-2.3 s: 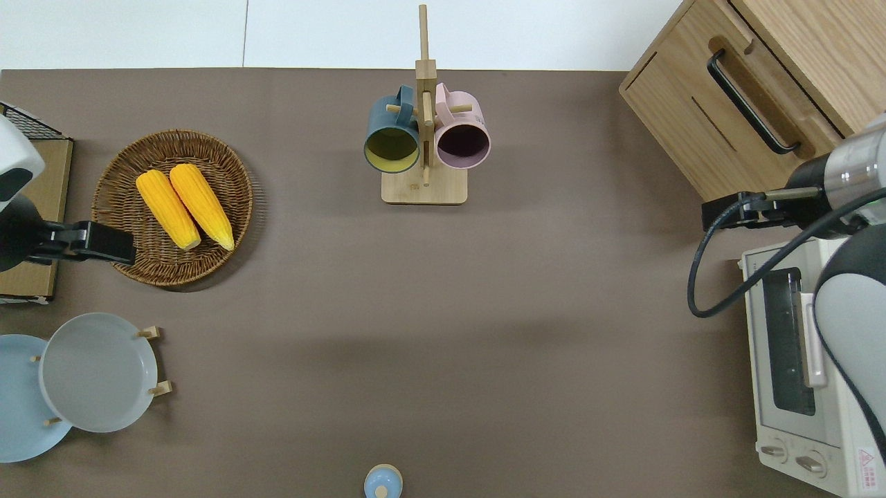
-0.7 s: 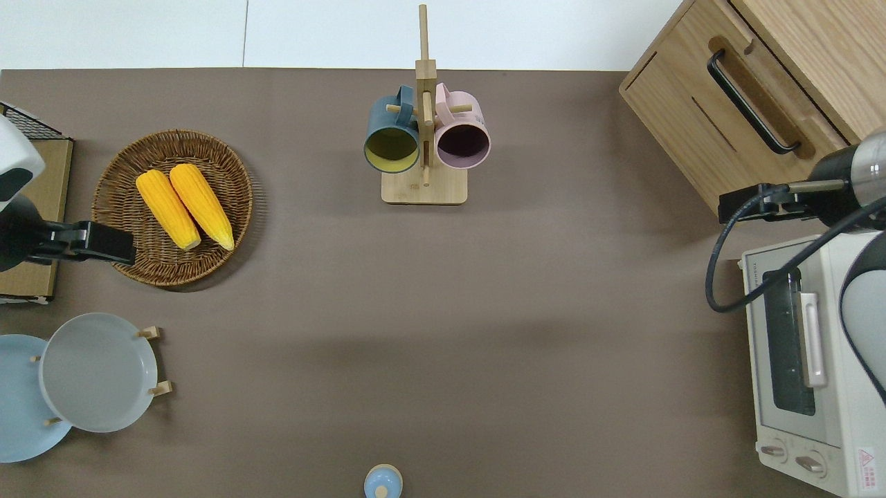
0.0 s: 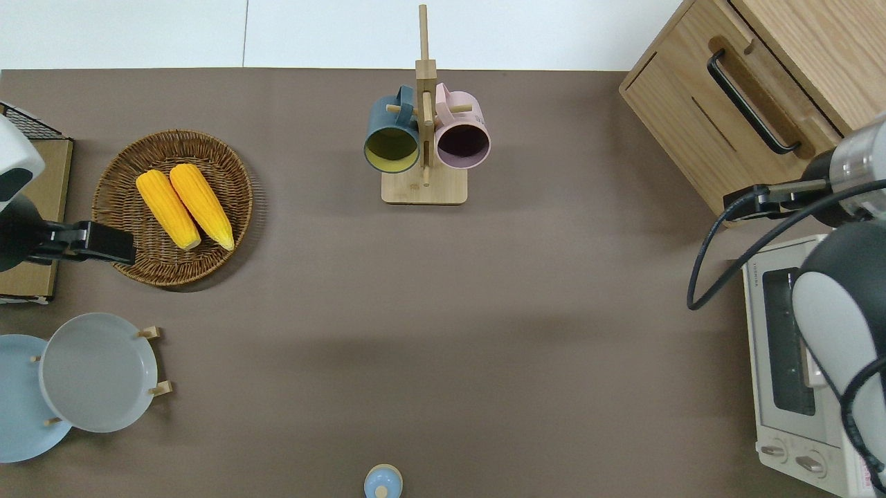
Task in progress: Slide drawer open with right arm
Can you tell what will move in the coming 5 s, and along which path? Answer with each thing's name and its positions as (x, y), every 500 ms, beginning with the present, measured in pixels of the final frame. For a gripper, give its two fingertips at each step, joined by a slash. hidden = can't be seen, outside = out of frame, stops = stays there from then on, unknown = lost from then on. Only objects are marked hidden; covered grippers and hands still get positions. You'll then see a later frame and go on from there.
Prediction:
wooden drawer with black handle: (835, 53) (835, 53) (835, 53) (835, 53) (835, 53) (835, 53) (835, 53) (835, 53) (835, 53) (815, 66) (791, 81)
right gripper: (724, 201)/(727, 216) (744, 197)/(748, 211) (775, 173)/(780, 187) (786, 131)/(792, 146) (737, 120)/(744, 133) (738, 109)/(743, 117) (769, 82)/(775, 91) (765, 84)/(769, 94) (757, 92)/(761, 100) (734, 106)/(738, 114) (709, 122)/(713, 130)

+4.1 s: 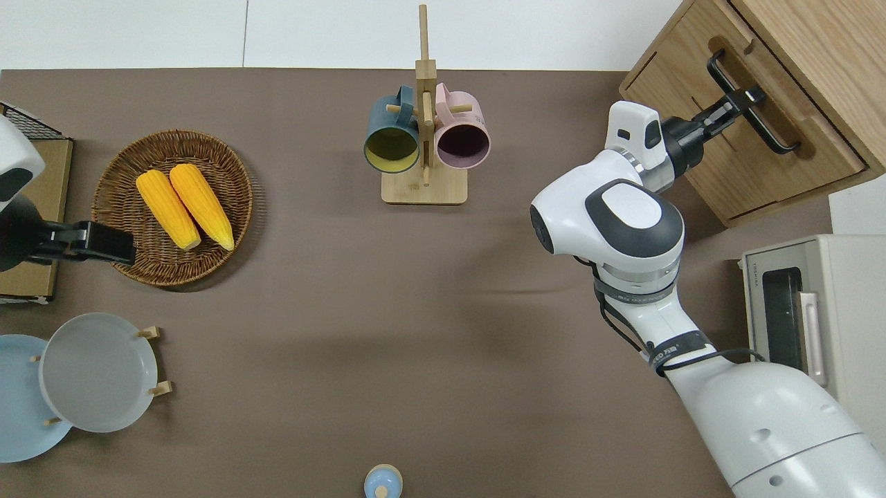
wooden drawer with black handle: (835, 53) (811, 68) (788, 83) (764, 99) (737, 117) (710, 135) (694, 146) stops
small green packet: hidden hidden hidden (729, 144) (701, 163) (673, 181) (658, 193) stops
right gripper: (756, 93)/(760, 101) (731, 108)/(735, 117) (706, 124)/(710, 132) (680, 141)/(684, 149) (651, 160)/(655, 168) (622, 179)/(626, 186) (602, 189)/(606, 196) (594, 186)/(599, 194) (581, 196)/(586, 204) (577, 207)/(582, 216) (606, 221)/(608, 236)

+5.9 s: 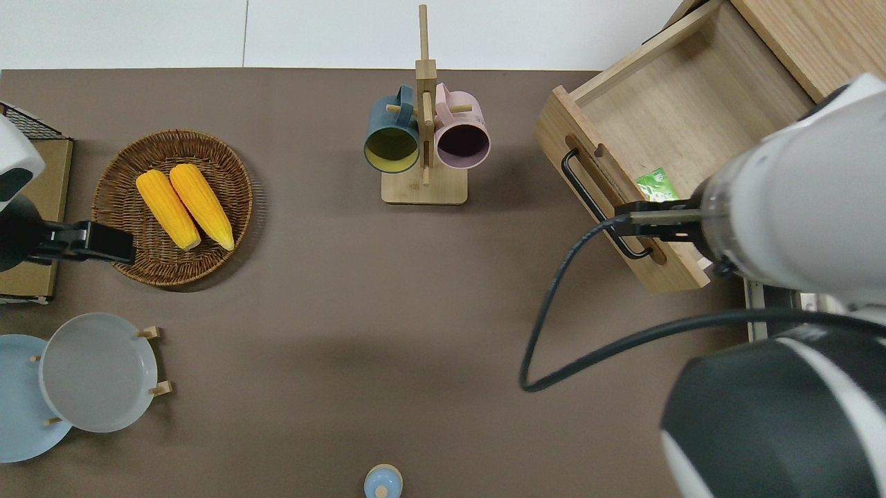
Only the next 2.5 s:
right gripper: (616, 213)/(617, 230) (699, 208)/(701, 226) (731, 211)/(732, 229) (743, 206)/(743, 221) (724, 205)/(724, 220) (721, 205)/(721, 220)

